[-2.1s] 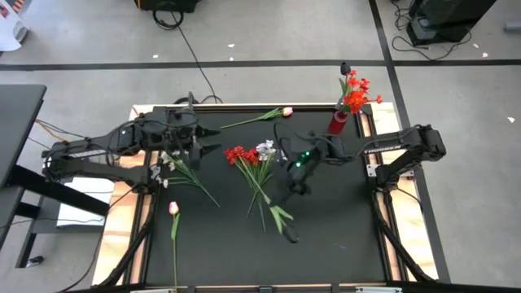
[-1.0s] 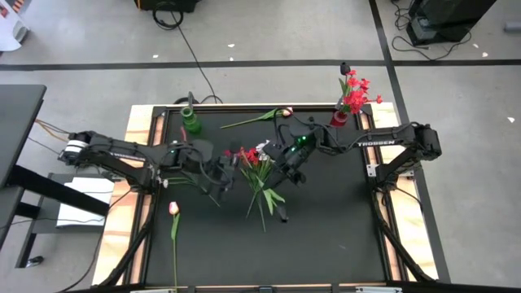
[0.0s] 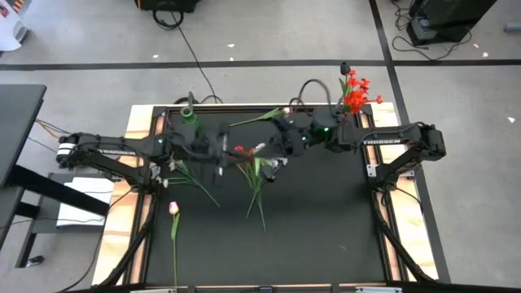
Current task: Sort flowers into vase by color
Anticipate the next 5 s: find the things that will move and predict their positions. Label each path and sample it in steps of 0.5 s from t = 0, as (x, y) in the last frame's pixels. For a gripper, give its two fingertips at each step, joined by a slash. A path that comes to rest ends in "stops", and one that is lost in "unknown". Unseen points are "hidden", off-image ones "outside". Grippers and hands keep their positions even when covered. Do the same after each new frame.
black tulip: (260, 166) (251, 138) (248, 134) (245, 131) (245, 129) (245, 128) (246, 126) (243, 116) (250, 121) (260, 121) (287, 114)
left gripper: (250, 147)/(248, 160) (241, 146)/(239, 149) (242, 145)/(241, 148) (244, 145)/(243, 148) (243, 145)/(243, 147) (242, 145)/(241, 147) (241, 145)/(240, 147) (239, 138)/(239, 140) (245, 143)/(244, 146) (244, 142)/(244, 148) (233, 128)/(232, 137)
right gripper: (252, 154)/(253, 156) (263, 112)/(269, 119) (256, 111)/(259, 123) (249, 110)/(250, 127) (249, 110)/(248, 127) (253, 110)/(251, 126) (256, 111)/(254, 124) (250, 123)/(248, 137) (246, 131)/(245, 138) (250, 133)/(249, 136) (281, 124)/(281, 126)

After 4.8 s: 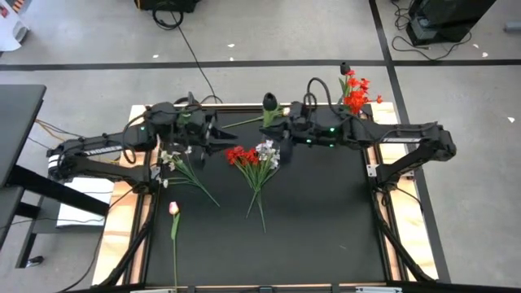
black tulip: (268, 116) (317, 108) (371, 86) (414, 66) (416, 58) (409, 61) (391, 75) (376, 79) (366, 80) (359, 84) (355, 91)
red flower bunch: (353, 100) (353, 100) (353, 100) (353, 100) (352, 98) (352, 98) (347, 97) (344, 96) (341, 94) stops
left gripper: (239, 137)/(238, 146) (225, 116)/(225, 125) stops
right gripper: (260, 129)/(260, 131) (313, 116)/(313, 118) (364, 93)/(365, 95) (405, 73)/(407, 75) (408, 64)/(410, 66) (402, 67)/(404, 69) (384, 80)/(386, 82) (371, 84)/(372, 86) (361, 85)/(363, 87) (356, 89)/(358, 90) (351, 89)/(355, 95)

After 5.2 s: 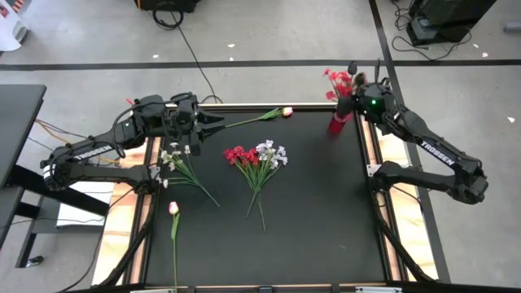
left gripper: (225, 118)/(225, 127) (225, 118)/(225, 127) (224, 115)/(225, 124) (223, 111)/(224, 119) (222, 106)/(222, 114) (241, 131)/(240, 140) (254, 156)/(252, 165) (254, 166)/(252, 174) (256, 169)/(255, 175) (259, 173)/(258, 175) (251, 172)/(250, 174)
right gripper: (350, 88)/(355, 98) (360, 81)/(363, 94) (350, 85)/(352, 98) (328, 97)/(328, 108) (305, 108)/(304, 117) (293, 131)/(293, 140) (291, 142)/(292, 151) (298, 138)/(298, 147) (302, 137)/(302, 146) stops

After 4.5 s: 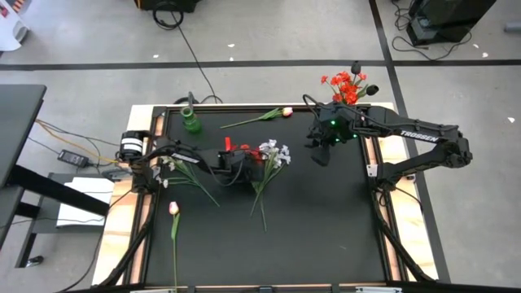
red flower bunch: (253, 172) (250, 169) (247, 156) (243, 129) (243, 125) (243, 126) (243, 128) (248, 133) (286, 117) (328, 109) (354, 111)
left gripper: (259, 173)/(258, 175) (251, 172)/(250, 174) (244, 160)/(243, 163) (237, 133)/(237, 136) (238, 133)/(238, 135) (242, 139)/(242, 141) (246, 145)/(246, 148) (251, 147)/(251, 152) (253, 143)/(253, 149) (251, 138)/(251, 145) (249, 139)/(249, 146)
right gripper: (306, 136)/(305, 146) (306, 137)/(303, 146) (302, 140)/(299, 148) (293, 145)/(291, 153) (279, 147)/(277, 156) (264, 148)/(263, 158) (249, 150)/(248, 161) (246, 158)/(246, 161) (280, 142)/(280, 145) (318, 132)/(319, 134) (344, 130)/(346, 131)

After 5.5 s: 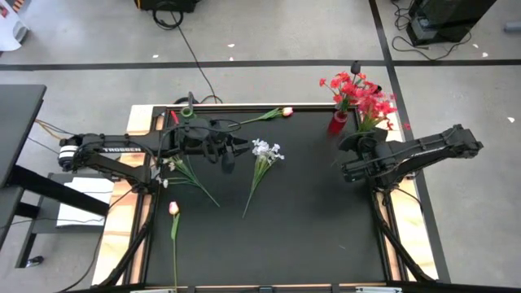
red flower bunch: (372, 119) (386, 107) (422, 90) (425, 87) (407, 86) (385, 84) (363, 85) (346, 90) (350, 91) (356, 91) (357, 91)
black tulip: (349, 89) (349, 89) (349, 89) (349, 89) (349, 89) (349, 89) (349, 89) (346, 90) (344, 91) (337, 96) (339, 95)
right gripper: (361, 133)/(364, 134) (375, 122)/(377, 124) (403, 102)/(406, 105) (404, 98)/(407, 100) (389, 96)/(391, 98) (371, 94)/(373, 96) (354, 97)/(356, 98) (343, 99)/(345, 101) (346, 100)/(348, 102) stops

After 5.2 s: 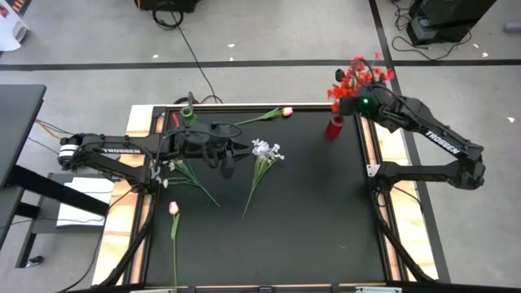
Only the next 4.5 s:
left gripper: (249, 146)/(249, 154) (249, 146)/(249, 154) (249, 146)/(249, 154) (249, 146)/(249, 154) (255, 150)/(254, 158) (257, 158)/(255, 167) (254, 168)/(252, 177) (234, 166)/(231, 175) (219, 165)/(217, 174) (215, 164)/(213, 173)
right gripper: (349, 98)/(352, 99) (346, 98)/(349, 101) (342, 101)/(348, 107) (345, 99)/(349, 109) (341, 102)/(343, 113) (327, 120)/(328, 129) (313, 142)/(313, 151) (284, 157)/(284, 167) (266, 165)/(266, 176) (257, 167)/(257, 176)

